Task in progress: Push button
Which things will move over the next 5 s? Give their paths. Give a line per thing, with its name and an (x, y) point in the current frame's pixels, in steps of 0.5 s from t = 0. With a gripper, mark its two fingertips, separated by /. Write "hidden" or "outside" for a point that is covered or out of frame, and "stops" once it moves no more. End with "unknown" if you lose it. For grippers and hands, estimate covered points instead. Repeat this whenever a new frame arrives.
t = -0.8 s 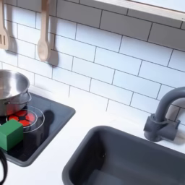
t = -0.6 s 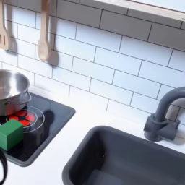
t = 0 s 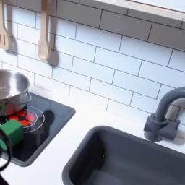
black robot gripper: outside outside outside (6, 110)/(12, 111) (2, 88)/(5, 88) (1, 65)/(4, 65) (4, 46)/(8, 47) (7, 31)/(13, 32) (4, 16)/(9, 16) (1, 3)/(5, 4) outside

